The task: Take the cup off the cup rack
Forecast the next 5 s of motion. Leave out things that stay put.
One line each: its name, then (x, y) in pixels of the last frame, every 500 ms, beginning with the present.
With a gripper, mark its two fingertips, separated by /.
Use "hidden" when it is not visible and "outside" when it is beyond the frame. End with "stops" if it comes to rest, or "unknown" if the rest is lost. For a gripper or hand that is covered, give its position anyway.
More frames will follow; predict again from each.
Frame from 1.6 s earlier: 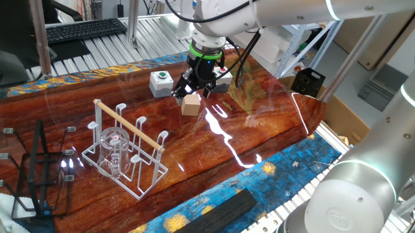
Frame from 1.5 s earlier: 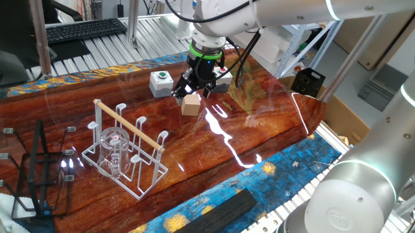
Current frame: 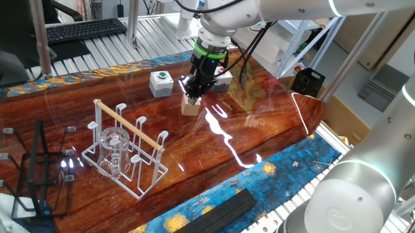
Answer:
gripper: (189, 105)/(191, 105) (189, 105)/(191, 105) (189, 105)/(191, 105) (189, 105)/(191, 105) (189, 106)/(191, 105) (188, 113)/(188, 113) (179, 100)/(179, 100) (179, 99)/(179, 99) (180, 99)/(180, 99) (176, 93)/(176, 93) (173, 91)/(173, 91)

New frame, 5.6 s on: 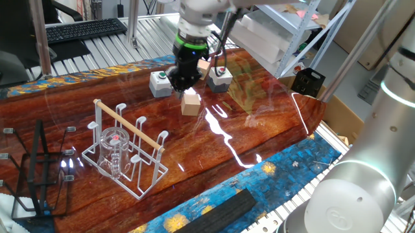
gripper: (178, 100)/(178, 100) (180, 104)/(180, 104) (186, 112)/(186, 112) (192, 120)/(192, 120) (194, 123)/(194, 123) (192, 118)/(192, 118) (181, 103)/(181, 103) (175, 96)/(175, 96) stops

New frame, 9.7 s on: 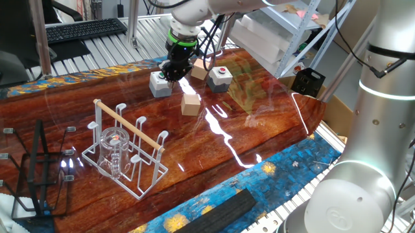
gripper: (170, 88)/(170, 88) (170, 88)/(170, 88) (169, 87)/(169, 87) (170, 88)/(170, 88) (170, 86)/(171, 86) (164, 81)/(174, 80) (158, 80)/(174, 79) (155, 84)/(166, 83) (143, 87)/(163, 85) (135, 92)/(155, 90) (128, 100)/(155, 98)

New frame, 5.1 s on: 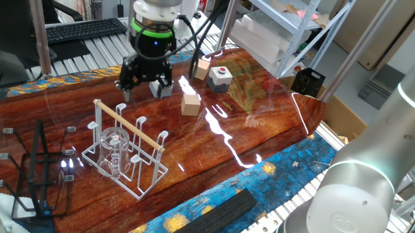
gripper: (127, 101)/(156, 99) (122, 110)/(152, 108) (115, 119)/(147, 118) (110, 124)/(142, 124) (110, 127)/(136, 127) (108, 129)/(132, 129) (100, 127)/(132, 128) (99, 125)/(130, 127) (98, 125)/(129, 129) (98, 128)/(129, 133) (99, 132)/(129, 137)

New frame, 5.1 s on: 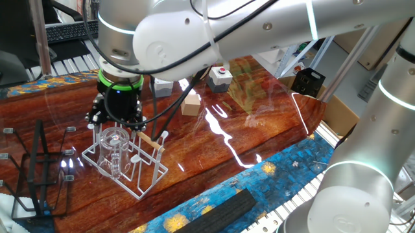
clear glass cup: (114, 154) (112, 155) (114, 154) (114, 154) (113, 154) (113, 154) (113, 154) (114, 151) (115, 147) (116, 141) (118, 134)
gripper: (98, 132)/(128, 138) (98, 134)/(127, 140) (98, 135)/(128, 140) (98, 136)/(127, 141) (99, 136)/(128, 142) (100, 138)/(128, 142) (101, 139)/(128, 142) (101, 137)/(128, 140) (101, 134)/(128, 137) (101, 124)/(130, 126) (106, 113)/(135, 116)

